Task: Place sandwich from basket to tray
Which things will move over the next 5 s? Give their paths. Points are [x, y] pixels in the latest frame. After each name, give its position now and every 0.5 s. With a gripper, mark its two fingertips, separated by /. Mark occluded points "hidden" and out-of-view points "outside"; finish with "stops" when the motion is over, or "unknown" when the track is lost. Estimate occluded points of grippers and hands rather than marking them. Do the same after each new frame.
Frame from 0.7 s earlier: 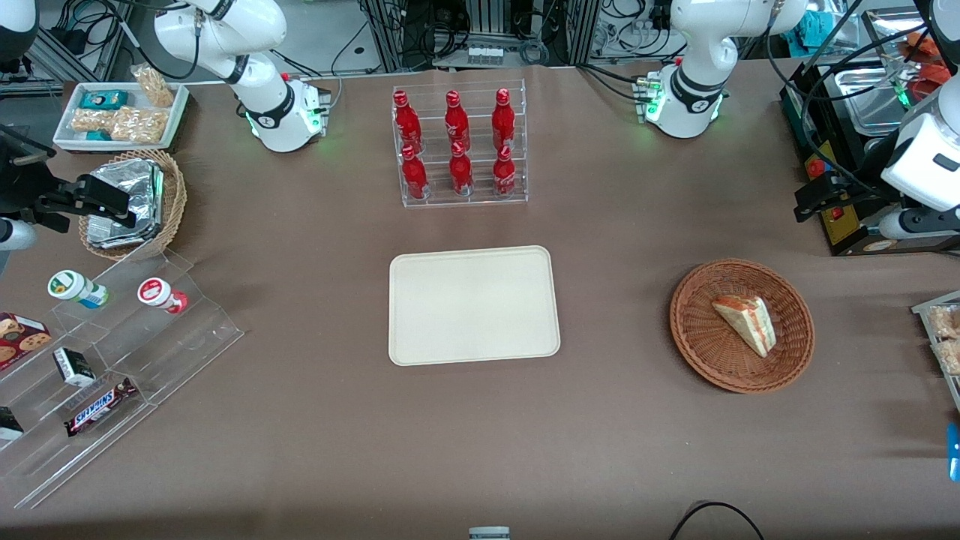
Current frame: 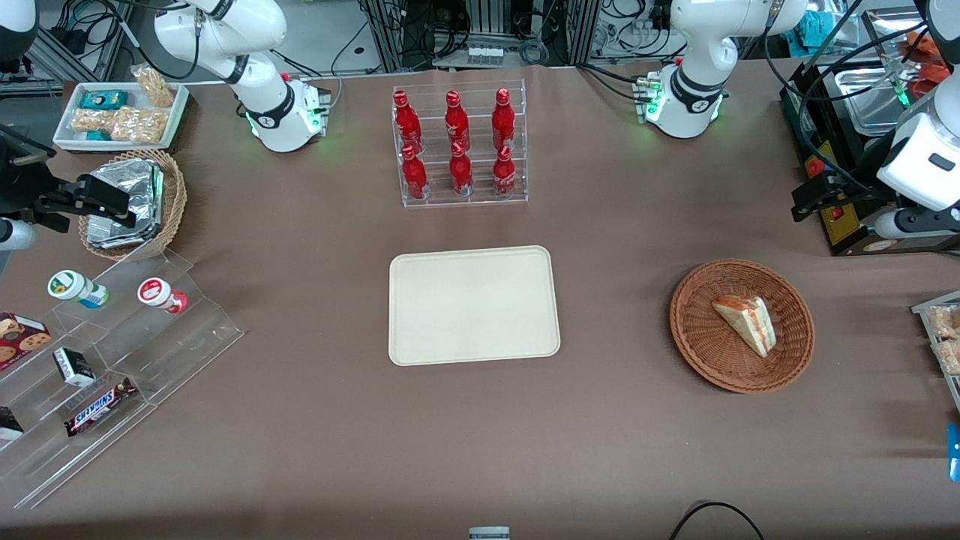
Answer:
triangular sandwich: [749, 322] [749, 322] [749, 322] [749, 322] [749, 322] [745, 322] [707, 320] [660, 318] [550, 316] [496, 309] [472, 307]
gripper: [797, 216]/[858, 211] [792, 218]/[852, 213] [766, 262]/[817, 255] [750, 293]/[792, 285] [745, 315]/[773, 293] [733, 322]/[751, 303] [736, 308]/[742, 304] [660, 290]/[668, 289] [545, 287]/[552, 287] [479, 281]/[485, 280] [467, 287]/[473, 286]

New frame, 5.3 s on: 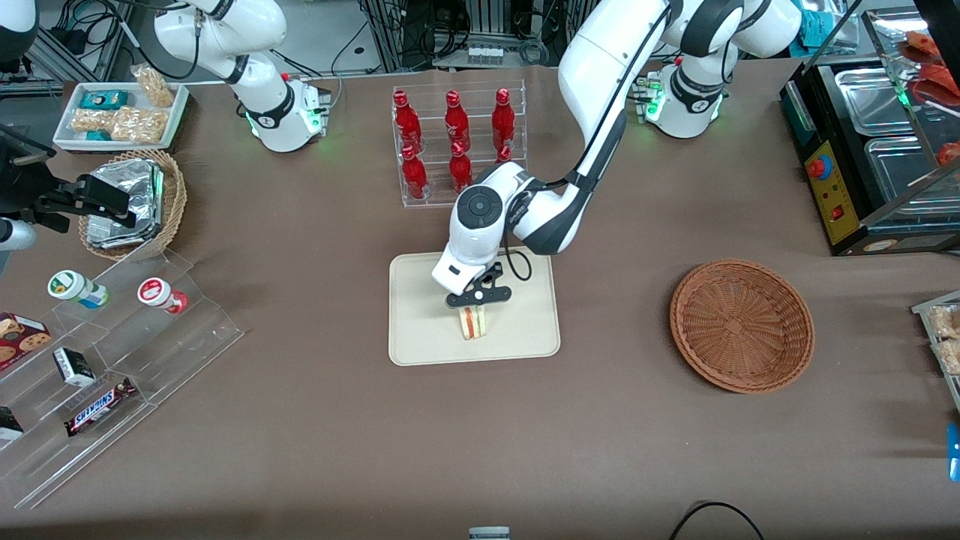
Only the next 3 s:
gripper: [462, 289]/[473, 287] [458, 282]/[497, 276] [520, 277]/[563, 267] [614, 275]/[662, 272] [712, 239]/[766, 243] [761, 221]/[818, 226] [799, 212]/[861, 215]

